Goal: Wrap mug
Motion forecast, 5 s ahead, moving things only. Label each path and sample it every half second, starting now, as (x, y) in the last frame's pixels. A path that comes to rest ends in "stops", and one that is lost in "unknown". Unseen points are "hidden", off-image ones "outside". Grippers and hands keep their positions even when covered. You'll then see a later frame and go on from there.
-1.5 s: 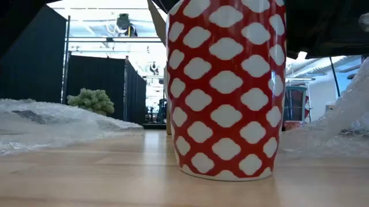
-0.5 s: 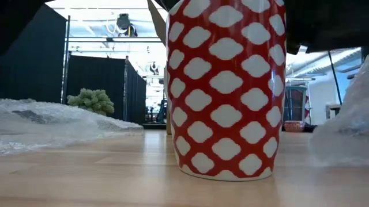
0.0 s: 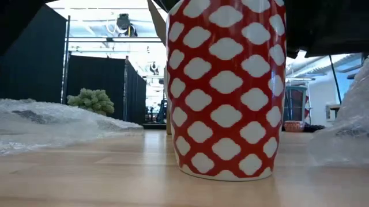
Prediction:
bubble wrap bundle: (355, 122) (357, 115) (360, 108) (361, 114) (363, 111) (364, 108) (364, 106) (365, 95) (366, 92) (362, 98) (360, 101)

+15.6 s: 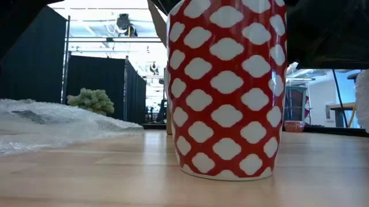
bubble wrap bundle: (367, 100) (368, 101) (368, 101) (368, 104) (367, 109) hidden hidden hidden hidden (368, 113) hidden

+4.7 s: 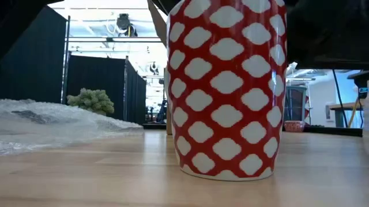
bubble wrap bundle: (368, 117) hidden hidden hidden hidden hidden hidden hidden hidden (363, 16) hidden

